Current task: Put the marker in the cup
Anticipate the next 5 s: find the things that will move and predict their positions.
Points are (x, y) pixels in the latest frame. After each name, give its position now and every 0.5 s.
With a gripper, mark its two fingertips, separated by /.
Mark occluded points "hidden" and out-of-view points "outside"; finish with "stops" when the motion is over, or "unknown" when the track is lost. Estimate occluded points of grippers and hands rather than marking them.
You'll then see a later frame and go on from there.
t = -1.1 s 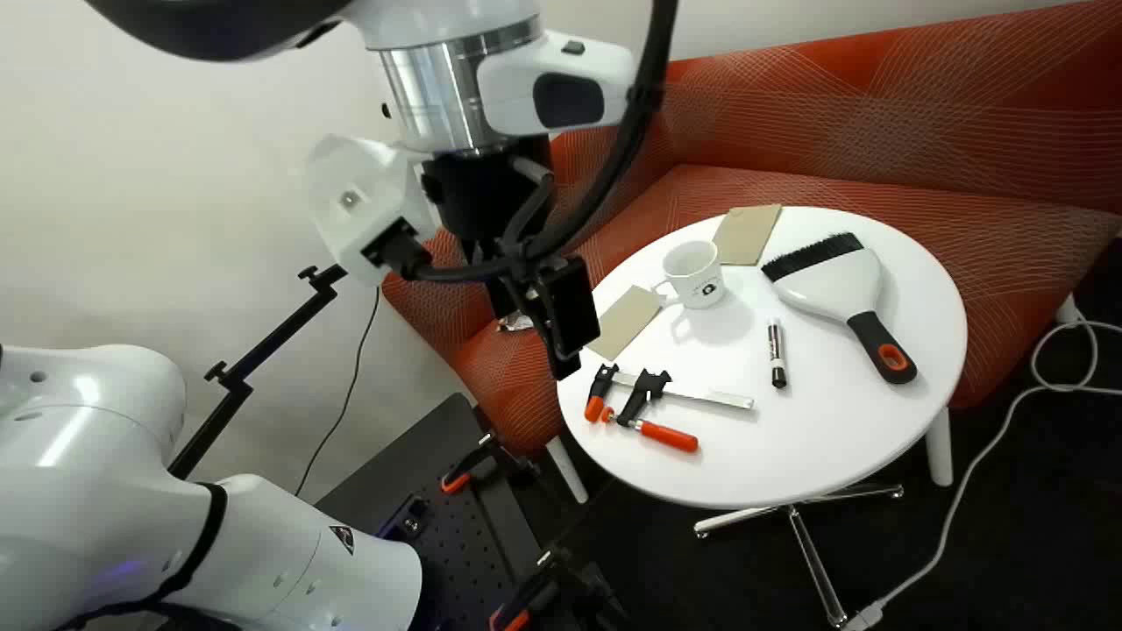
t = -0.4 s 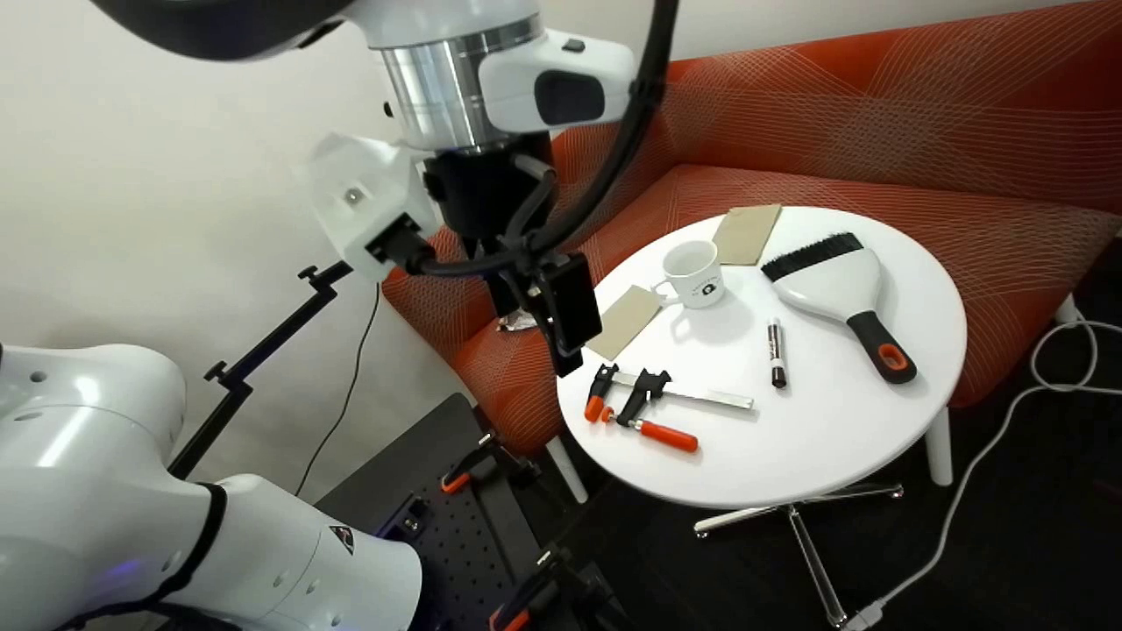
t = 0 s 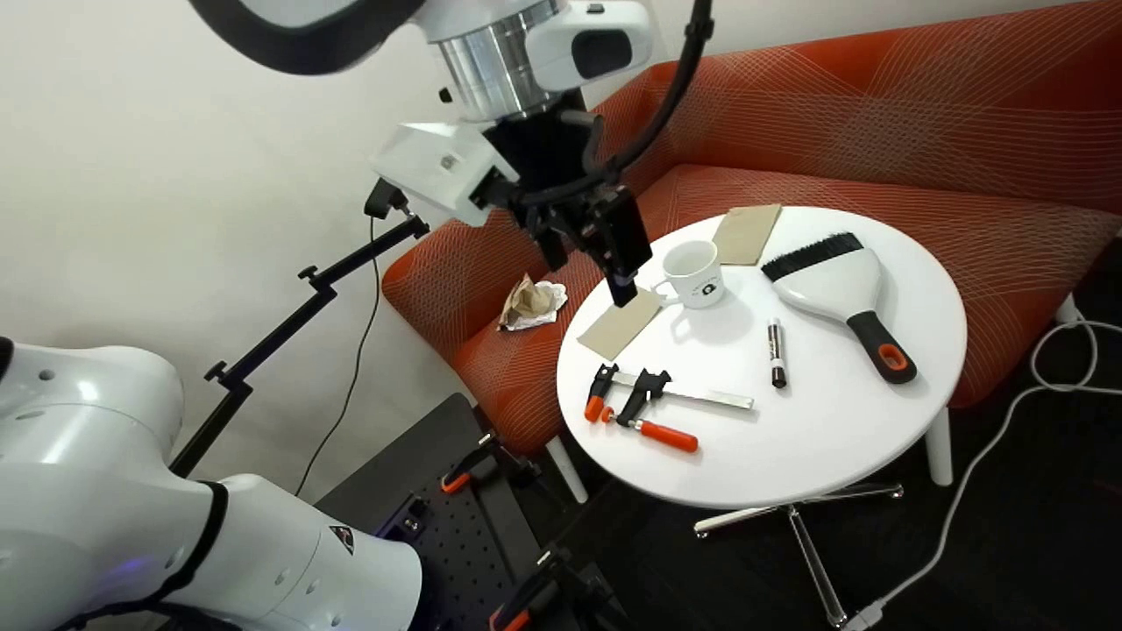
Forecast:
black and white marker: (777, 354) (777, 354) (777, 354) (777, 354) (777, 354) (777, 354) (777, 354) (777, 354) (778, 354) (775, 342) (757, 290)
gripper: (626, 301)/(562, 270) (687, 250)/(621, 242) (745, 283)/(679, 276) (773, 303)/(706, 292) (778, 305)/(710, 300) (794, 310)/(727, 312) (801, 316)/(736, 321) (808, 327)/(743, 332) (801, 340)/(759, 342) (789, 338)/(775, 338) (771, 274)/(758, 276)

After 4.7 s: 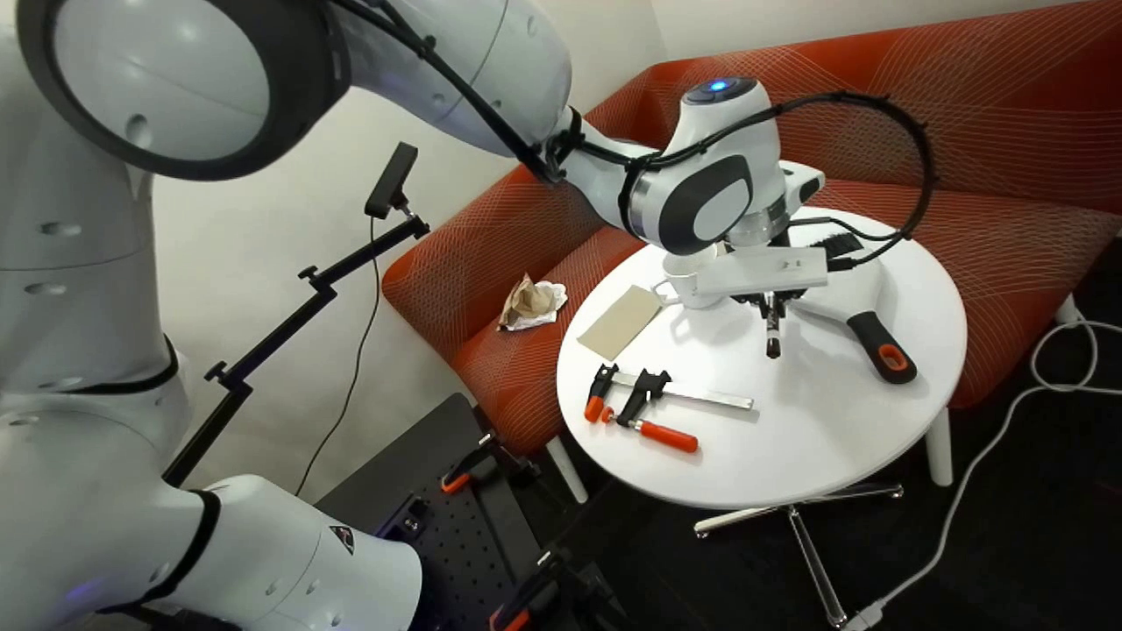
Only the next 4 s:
black and white marker: (771, 324) (745, 260) (721, 239) (698, 223) hidden hidden hidden hidden hidden
gripper: (782, 314)/(769, 315) (754, 246)/(741, 248) (715, 211)/(703, 214) (695, 199)/(683, 203) (687, 203)/(675, 207) (689, 218)/(678, 222) (697, 231)/(675, 239) (712, 227)/(662, 246) unknown

